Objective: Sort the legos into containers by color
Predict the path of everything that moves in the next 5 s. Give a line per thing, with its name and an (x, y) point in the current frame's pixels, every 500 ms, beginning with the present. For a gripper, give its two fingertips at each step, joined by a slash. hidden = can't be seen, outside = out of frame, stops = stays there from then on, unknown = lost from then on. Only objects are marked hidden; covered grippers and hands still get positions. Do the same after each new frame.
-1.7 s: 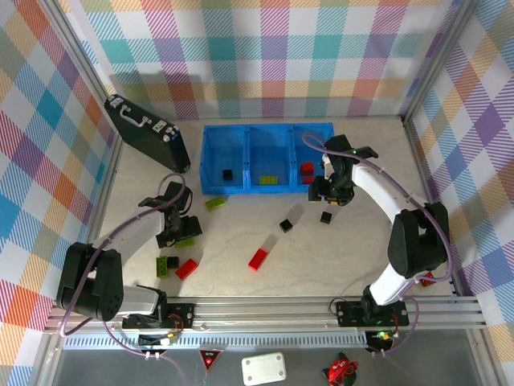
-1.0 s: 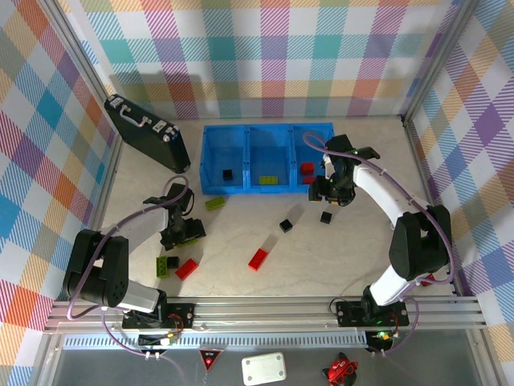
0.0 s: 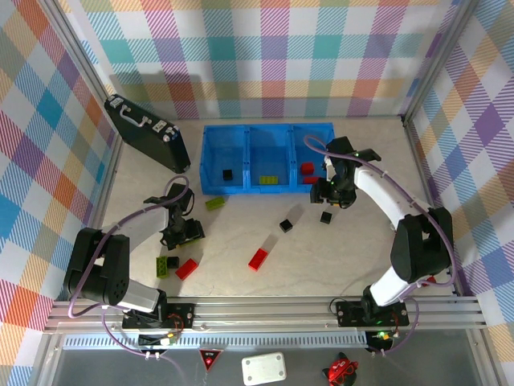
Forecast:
lime green lego brick: (188, 240) hidden hidden hidden hidden hidden hidden hidden hidden hidden (270, 172)
robot's left gripper: (180, 244)/(198, 238) (188, 231)/(205, 226) (219, 204)/(237, 201) (250, 188)/(268, 185) (261, 173)/(279, 171) (261, 178)/(278, 176) (264, 171)/(280, 171) (262, 173)/(280, 173) (262, 169)/(281, 168) (255, 171)/(275, 171) (218, 183)/(239, 184)
robot's right gripper: (315, 202)/(331, 203) (316, 203)/(332, 204) (323, 206)/(339, 207) (326, 209)/(343, 210) (328, 210)/(346, 211) (329, 212)/(347, 213) (330, 215)/(348, 216) (330, 215)/(348, 216) (330, 215)/(347, 216) (327, 215)/(344, 217) (324, 213)/(340, 217)

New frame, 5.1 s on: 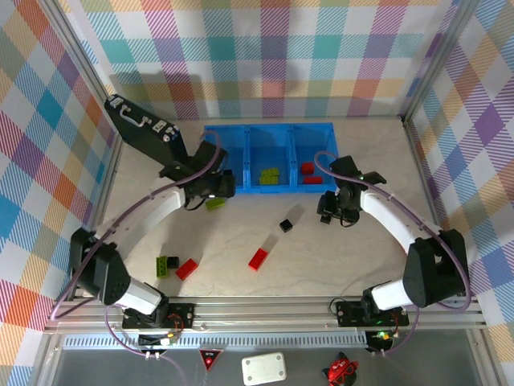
robot's left gripper: (206, 186)/(228, 186) (168, 200)/(192, 199) (167, 200)/(190, 199) (167, 200)/(190, 199) (168, 200)/(191, 199) (168, 200)/(191, 199) (168, 200)/(191, 199) (167, 200)/(189, 199) stops
robot's right gripper: (323, 212)/(339, 217) (320, 212)/(336, 217) (320, 213)/(333, 217) (321, 215)/(331, 218) (314, 210)/(323, 213) (276, 192)/(286, 193) (247, 186)/(256, 186) (232, 182)/(241, 181) (230, 175)/(239, 175) stops

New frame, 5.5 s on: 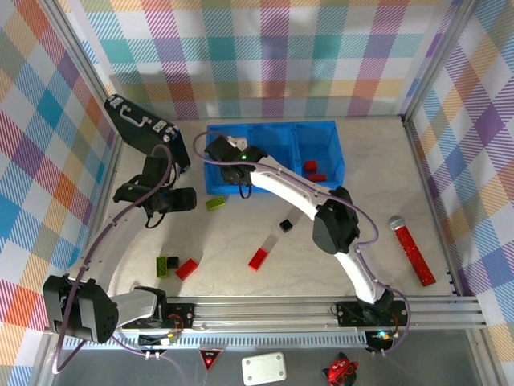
lime green lego brick: (215, 203) (215, 203) (215, 203) (215, 203) (215, 203) (216, 203) hidden hidden (224, 214) hidden hidden
robot's left gripper: (168, 201)/(189, 200) (179, 205)/(199, 202) (196, 201)/(215, 199) (203, 198)/(220, 196) (205, 200)/(221, 196) (207, 200)/(222, 196) (214, 211)/(230, 209) (214, 213)/(227, 213) (217, 214)/(226, 214) (221, 218)/(229, 219) (236, 216)/(244, 218)
robot's right gripper: (233, 173)/(246, 171) (252, 187)/(266, 186) (280, 190)/(294, 191) (296, 194)/(310, 196) (296, 196)/(310, 197) (296, 196)/(310, 197) (296, 196)/(310, 197) (296, 196)/(310, 197) (296, 196)/(310, 198) (297, 196)/(311, 197) (305, 191)/(319, 193)

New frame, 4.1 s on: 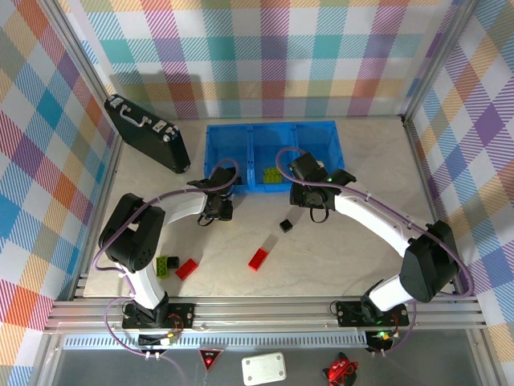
lime green lego brick: (224, 214) hidden hidden hidden hidden hidden hidden hidden hidden hidden (269, 170)
robot's left gripper: (217, 214)/(226, 215) (223, 218)/(232, 220) (240, 213)/(249, 214) (258, 196)/(266, 197) (265, 173)/(273, 174) (266, 171)/(275, 171) (261, 175)/(273, 174) (261, 172)/(273, 172) (257, 171)/(270, 170) (241, 186)/(254, 186) (241, 205)/(255, 205)
robot's right gripper: (297, 196)/(311, 197) (298, 195)/(312, 196) (309, 191)/(323, 193) (320, 191)/(334, 194) (327, 193)/(341, 196) (329, 195)/(344, 199) (331, 197)/(345, 200) (330, 197)/(345, 200) (322, 202)/(337, 204) (311, 208)/(325, 210) (309, 210)/(323, 212)

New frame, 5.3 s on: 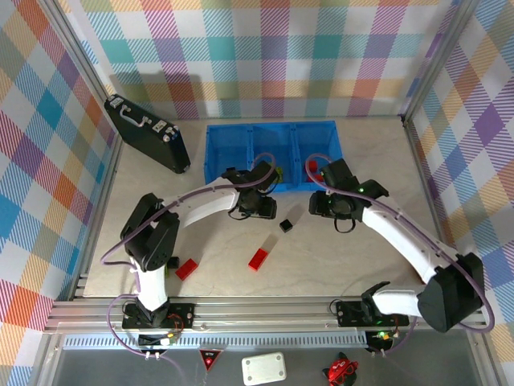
robot's left gripper: (256, 212)/(270, 214) (277, 215)/(288, 223) (285, 217)/(293, 227) (284, 219)/(291, 228) (282, 219)/(287, 226) (278, 214)/(283, 220) (260, 186)/(266, 190) (233, 171)/(241, 173) (221, 161)/(229, 162) (217, 168)/(225, 169) (216, 171)/(226, 171)
robot's right gripper: (315, 206)/(330, 208) (328, 201)/(343, 204) (330, 202)/(345, 205) stops

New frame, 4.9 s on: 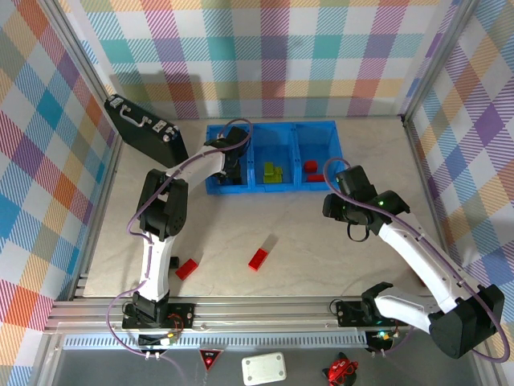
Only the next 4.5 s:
robot's left gripper: (216, 171)/(226, 171) (217, 171)/(228, 172) (219, 171)/(230, 171) (210, 188)/(221, 188) (208, 212)/(221, 212) (214, 229)/(226, 229) (207, 229)/(220, 229) (191, 227)/(203, 224) stops
robot's right gripper: (330, 206)/(345, 209) (331, 206)/(346, 209) (331, 206)/(346, 209) (327, 210)/(342, 212) (324, 213)/(338, 215) (310, 225)/(324, 225) (283, 252)/(297, 245) (259, 264)/(272, 248) (254, 274)/(270, 249) (254, 275)/(268, 252)

